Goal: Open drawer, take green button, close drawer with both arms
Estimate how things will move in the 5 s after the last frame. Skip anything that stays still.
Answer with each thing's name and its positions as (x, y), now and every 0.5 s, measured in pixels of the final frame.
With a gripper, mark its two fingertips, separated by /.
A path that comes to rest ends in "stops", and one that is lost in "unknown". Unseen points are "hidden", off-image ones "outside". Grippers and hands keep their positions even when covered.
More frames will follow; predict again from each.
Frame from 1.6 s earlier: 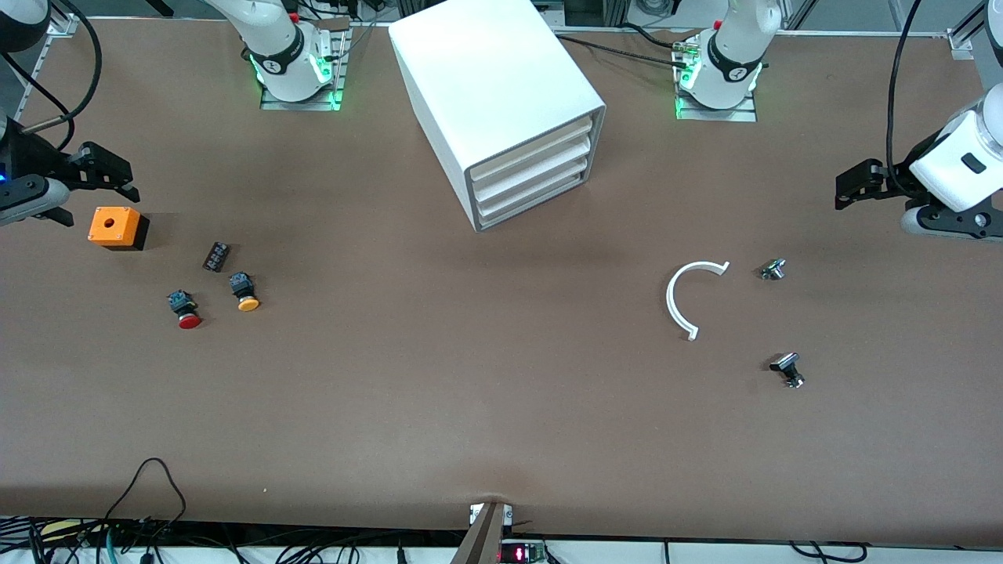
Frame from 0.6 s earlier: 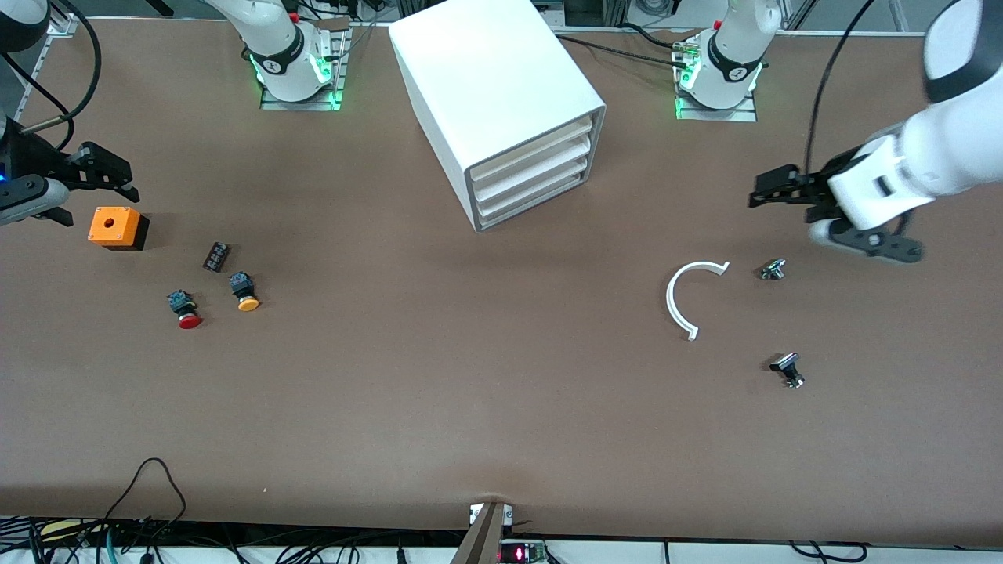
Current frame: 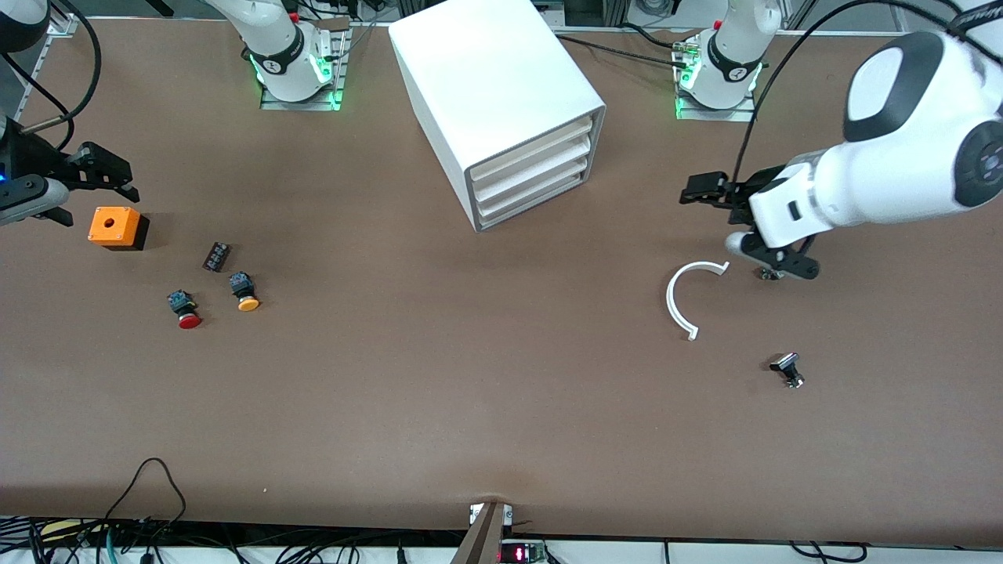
robot's left gripper: (680, 198)/(725, 217) (624, 195)/(660, 221) (589, 198)/(616, 225) (565, 202)/(584, 230) (545, 209)/(562, 238) (535, 205)/(552, 233) (527, 190)/(542, 217) (522, 185)/(536, 212) (516, 178)/(530, 205) (516, 181)/(528, 205) (515, 181)/(519, 188)

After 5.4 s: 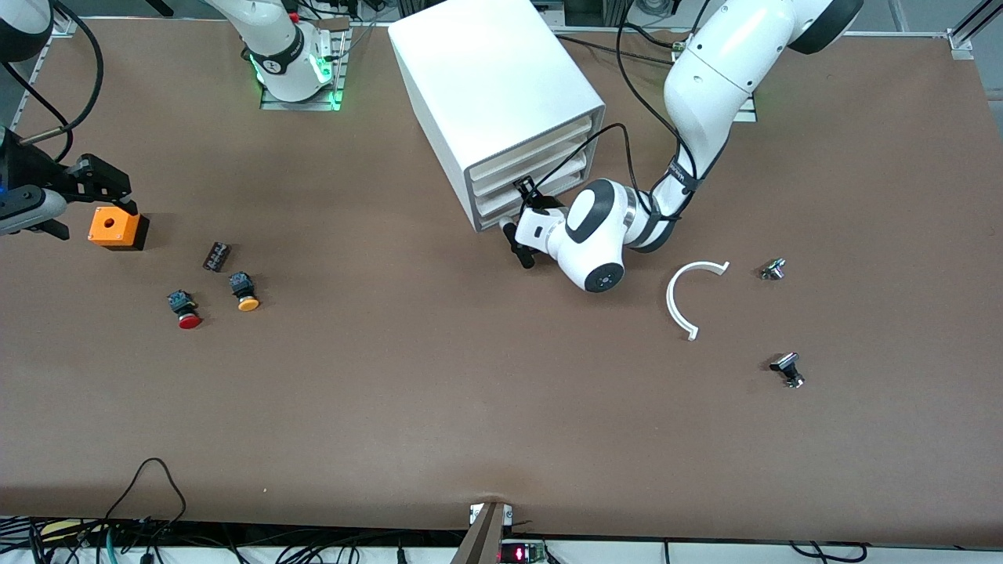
white bottom drawer: (516, 158) (518, 162) (525, 171) (533, 182) (540, 194) (542, 201) (545, 207) (548, 213) stops
green push button: hidden hidden (517, 183) (524, 190) (532, 201) (533, 206) (536, 212) (539, 219) stops
robot's left gripper: (515, 181)/(519, 188) (520, 188)/(522, 191) (528, 202)/(530, 205) (536, 214)/(537, 218) (544, 229)/(546, 232) (543, 235)/(545, 239) (544, 239)/(546, 243) (550, 259)/(557, 271) (559, 265)/(579, 290) (588, 259)/(610, 285) (646, 248)/(677, 272)
robot's right gripper: (69, 233)/(132, 211) (68, 233)/(130, 211) (64, 235)/(127, 213) (69, 239)/(131, 218) (83, 246)/(144, 224) (132, 258)/(186, 234) (150, 265)/(203, 238) (222, 261)/(272, 239) (272, 256)/(324, 241) (322, 246)/(374, 239) (390, 243)/(441, 246)

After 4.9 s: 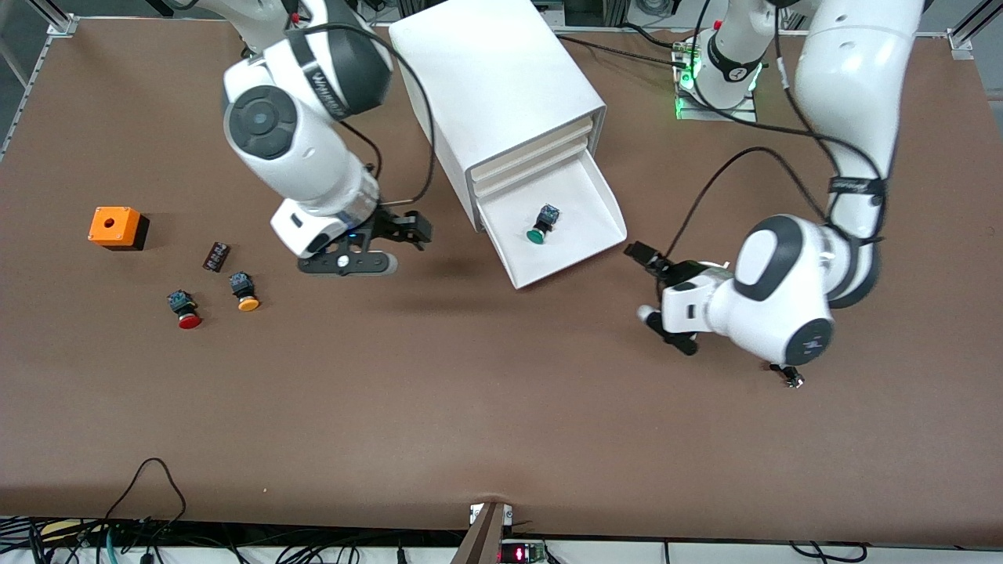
white bottom drawer: (550, 218) (550, 218) (550, 218) (550, 218) (550, 218) (550, 218) (550, 218) (550, 218) (550, 218) (544, 207) (533, 188)
green push button: (542, 224) (542, 224) (542, 224) (542, 224) (542, 227) (522, 240) (405, 273) (307, 299) (250, 314) (238, 308) (259, 285)
robot's left gripper: (626, 250)/(655, 274) (683, 244)/(720, 265) (701, 246)/(742, 266) (697, 256)/(740, 273) (692, 259)/(735, 275) (677, 272)/(722, 282) (613, 287)/(658, 283) (573, 288)/(614, 275) (554, 279)/(591, 264) (548, 279)/(585, 264) (536, 266)/(572, 251)
robot's right gripper: (366, 247)/(417, 246) (469, 233)/(516, 244) (515, 221)/(558, 234) (523, 221)/(562, 235) (534, 225)/(554, 232) (512, 241)/(531, 246) (395, 265)/(417, 267) (274, 298)/(295, 293) (209, 323)/(228, 317) (232, 295)/(250, 291) (277, 251)/(293, 248)

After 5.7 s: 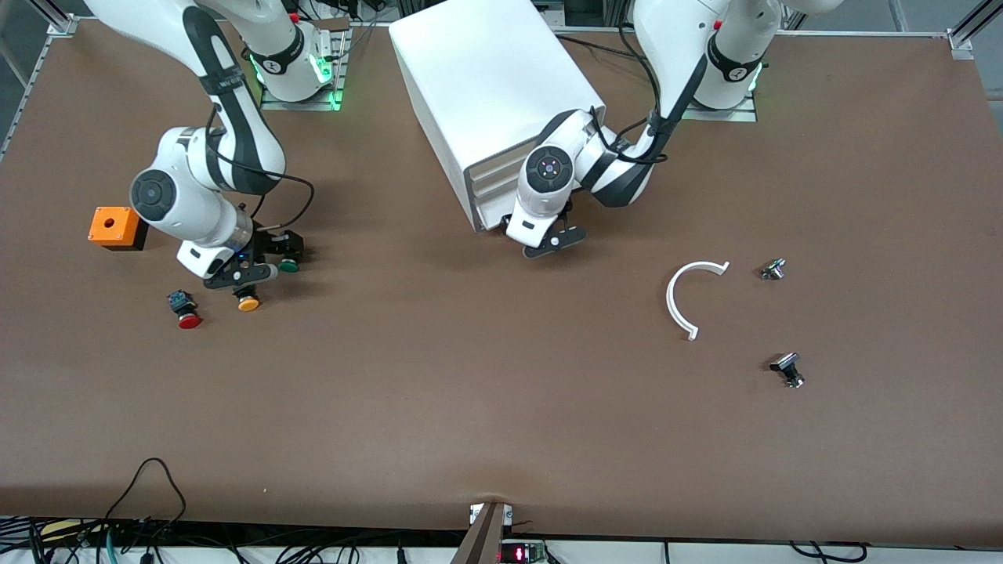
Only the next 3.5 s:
robot's left gripper: (514, 227)/(550, 214) (507, 214)/(544, 201) (507, 216)/(544, 202) (548, 262)/(584, 242) (613, 283)/(650, 259) (703, 280)/(748, 259) (779, 256)/(835, 244) (815, 216)/(876, 215)
robot's right gripper: (262, 261)/(296, 254) (221, 271)/(266, 260) (162, 246)/(217, 230) (118, 230)/(177, 213) (105, 229)/(165, 210) (99, 230)/(160, 211) (90, 230)/(153, 211) (86, 234)/(150, 215)

